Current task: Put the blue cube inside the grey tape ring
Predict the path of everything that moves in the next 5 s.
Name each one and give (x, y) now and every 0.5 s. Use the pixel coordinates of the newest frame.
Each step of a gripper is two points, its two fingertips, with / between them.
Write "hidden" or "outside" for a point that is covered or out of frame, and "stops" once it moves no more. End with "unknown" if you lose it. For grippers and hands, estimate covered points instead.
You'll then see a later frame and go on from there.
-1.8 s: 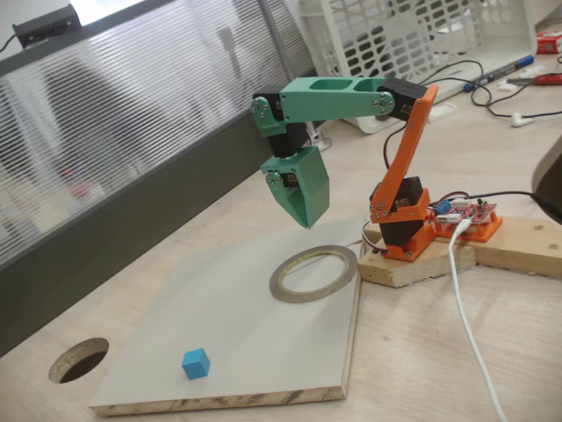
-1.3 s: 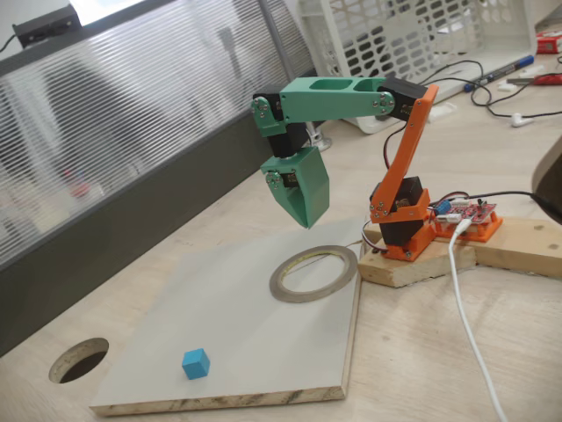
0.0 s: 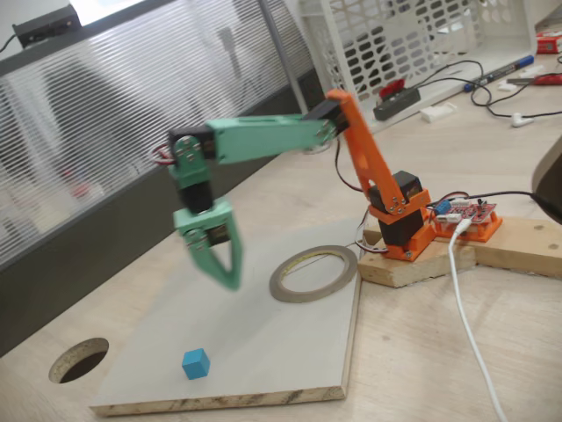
blue cube: (196, 364) (196, 364) (196, 364) (196, 364) (196, 364) (196, 364) (196, 364) (196, 364) (198, 358) (202, 331) (219, 289)
gripper: (240, 309)/(240, 308) (220, 336)/(220, 335) (220, 338)/(220, 335) (241, 321)/(240, 272) (242, 321)/(240, 268) (230, 356)/(232, 299) (232, 360)/(234, 302) (239, 374)/(239, 322) (220, 399)/(222, 378) (212, 396)/(213, 389) (237, 339)/(237, 334)

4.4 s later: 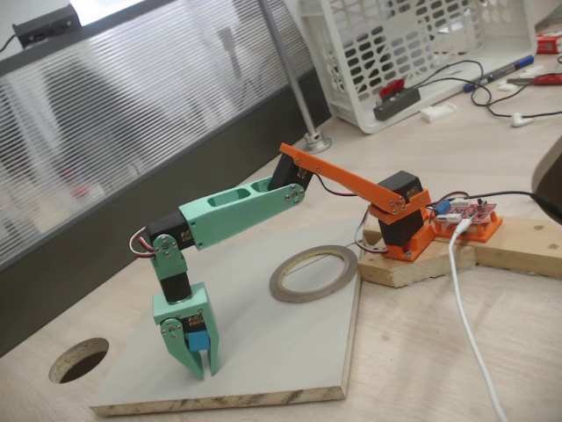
blue cube: (198, 339) (216, 297) (233, 255) (256, 229) (286, 227) (298, 230) (309, 248) (309, 264) stops
gripper: (215, 398)/(215, 392) (235, 357)/(235, 352) (229, 281)/(232, 277) (287, 272)/(290, 268) (302, 268)/(306, 263) (310, 271)/(314, 267) (324, 276)/(328, 271) (335, 270)/(359, 236) (312, 232)/(340, 200) (310, 222)/(332, 191) (310, 226)/(323, 206)

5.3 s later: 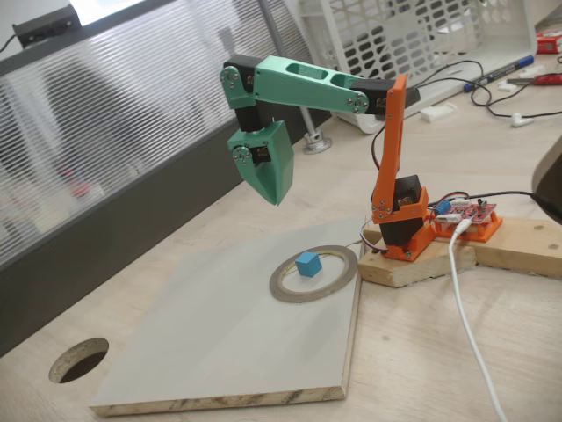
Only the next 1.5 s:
gripper: (290, 215)/(291, 214) (314, 223)/(315, 221) (327, 224)/(328, 222) (327, 224)/(328, 222)

